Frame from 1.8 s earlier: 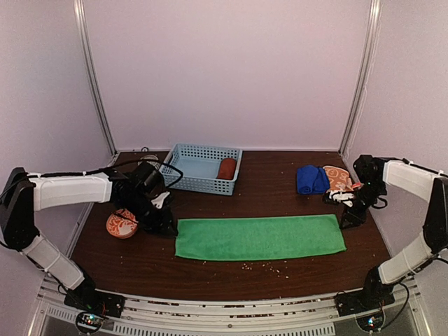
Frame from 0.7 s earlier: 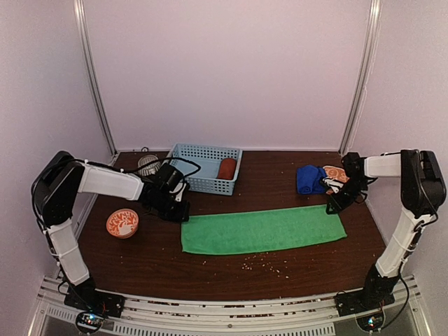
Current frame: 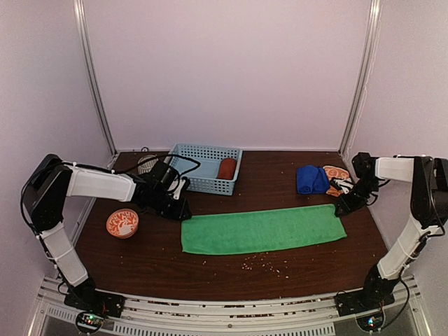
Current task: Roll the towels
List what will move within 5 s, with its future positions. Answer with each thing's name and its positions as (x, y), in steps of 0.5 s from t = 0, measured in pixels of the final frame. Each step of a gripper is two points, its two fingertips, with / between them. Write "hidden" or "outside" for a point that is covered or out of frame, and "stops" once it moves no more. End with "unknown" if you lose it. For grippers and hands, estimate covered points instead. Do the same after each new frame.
green towel: (262, 230) (262, 230) (262, 230) (262, 230) (265, 229) (277, 228) (270, 229) (254, 230) (249, 230) (245, 230) (240, 231)
robot's left gripper: (186, 215)/(191, 216) (186, 215)/(191, 216) (186, 215)/(191, 216) (186, 216)/(191, 216) (186, 216)/(190, 217) (184, 219)/(189, 220) (182, 221)/(188, 222) (180, 224)/(185, 225) (180, 227)/(185, 228) (182, 230)/(186, 231) (185, 231)/(189, 231)
robot's right gripper: (336, 214)/(344, 211) (334, 220)/(342, 217) (335, 219)/(340, 217) (332, 218)/(337, 217) (334, 217)/(335, 217) (349, 210)/(349, 210) (329, 212)/(329, 212) (288, 218)/(288, 218) (257, 214)/(257, 214) (232, 215)/(232, 215) (218, 219)/(218, 219)

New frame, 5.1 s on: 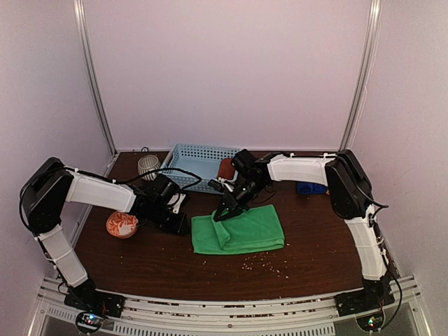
robot's left gripper: (185, 231)/(189, 231) (186, 230)/(190, 231) (186, 230)/(190, 231) (178, 224)/(182, 225) (188, 208)/(195, 209) (194, 220)/(200, 220) (192, 216)/(192, 216) (182, 215)/(189, 216) (175, 235)/(186, 235) (188, 219)/(198, 219) (197, 230)/(204, 228)
robot's right gripper: (216, 220)/(216, 220) (210, 221)/(210, 221) (205, 223)/(205, 223) (204, 217)/(209, 217) (246, 217)/(250, 212) (254, 228)/(258, 222) (257, 235)/(261, 229) (256, 218)/(260, 211) (253, 215)/(258, 210) (280, 223)/(285, 219) (273, 215)/(277, 210)

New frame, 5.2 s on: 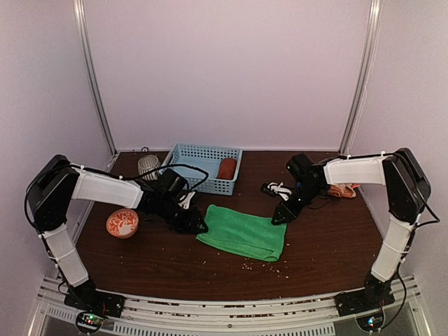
green towel: (243, 234) (243, 234) (243, 234) (243, 234) (243, 234) (242, 237) (240, 251) (241, 254) (242, 249) (243, 243) (244, 238)
robot's left gripper: (201, 232)/(207, 230) (205, 232)/(206, 231) (200, 235)/(200, 235) (196, 216)/(203, 216) (217, 212)/(219, 212) (217, 215)/(219, 215) (214, 200)/(221, 202) (222, 226)/(227, 227) (234, 215)/(238, 216) (223, 205)/(231, 215) (242, 252)/(244, 269)
robot's right gripper: (273, 223)/(277, 218) (273, 225)/(276, 221) (274, 226)/(278, 222) (276, 215)/(280, 208) (275, 202)/(288, 187) (279, 235)/(284, 225) (275, 275)/(274, 262) (286, 242)/(288, 229) (283, 232)/(288, 221) (259, 223)/(261, 220) (252, 213)/(255, 210)

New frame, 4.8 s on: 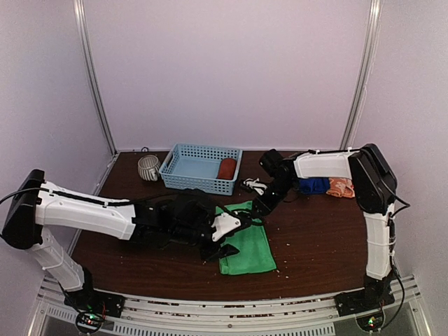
robot's left gripper: (233, 235)/(238, 252) (241, 257)/(243, 273) (240, 264)/(241, 270) (237, 259)/(237, 259) (238, 261)/(238, 261) (239, 262)/(240, 263) (239, 262)/(239, 262) (238, 262)/(238, 262) (232, 257)/(233, 257) (221, 246)/(225, 248) (244, 243)/(246, 258)
robot's right gripper: (253, 216)/(256, 214) (267, 199)/(271, 193) (292, 176)/(309, 160) (285, 222)/(288, 211) (266, 268)/(263, 250) (252, 269)/(250, 250) (258, 264)/(257, 255) (259, 261)/(259, 260) (257, 257)/(257, 257) stops

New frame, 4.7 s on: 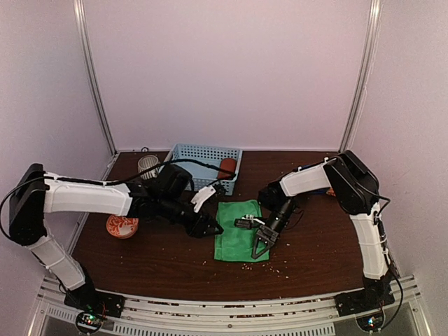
green towel: (241, 232) (242, 232) (244, 234) (245, 234) (245, 234) (245, 235) (244, 236) (244, 240) stops
robot's left gripper: (218, 226)/(223, 233) (236, 252)/(236, 265) (238, 255)/(237, 267) (242, 258)/(242, 261) (244, 258)/(244, 260) (243, 258)/(243, 258) (242, 259)/(243, 259) (240, 258)/(241, 259) (211, 233)/(216, 240) (246, 245)/(247, 259) (240, 257)/(240, 267)
robot's right gripper: (255, 258)/(255, 258) (255, 259)/(256, 259) (256, 261)/(256, 261) (262, 254)/(263, 253) (286, 196)/(287, 190) (279, 249)/(277, 239) (256, 266)/(253, 254) (253, 261)/(252, 259) (254, 265)/(254, 264) stops

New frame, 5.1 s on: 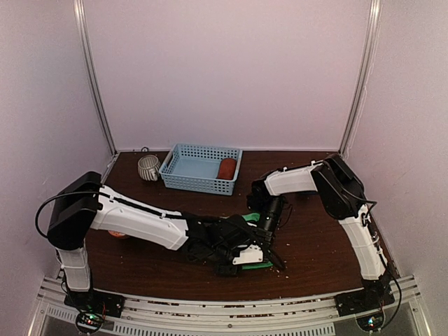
robot's left gripper: (240, 256)/(239, 267) (248, 255)/(247, 270) (243, 260)/(242, 269) (244, 262)/(245, 265) (248, 257)/(248, 258) (249, 259)/(250, 259) (249, 259)/(249, 259) (246, 256)/(248, 259) (217, 225)/(222, 232) (223, 211)/(230, 230) (237, 246)/(237, 263)
robot's right gripper: (254, 262)/(254, 262) (254, 262)/(254, 262) (254, 262)/(254, 262) (261, 221)/(261, 219) (296, 189)/(293, 180) (280, 263)/(276, 251) (261, 264)/(257, 251) (256, 258)/(254, 251) (253, 264)/(252, 259) (250, 256)/(250, 254) (249, 256)/(250, 255)

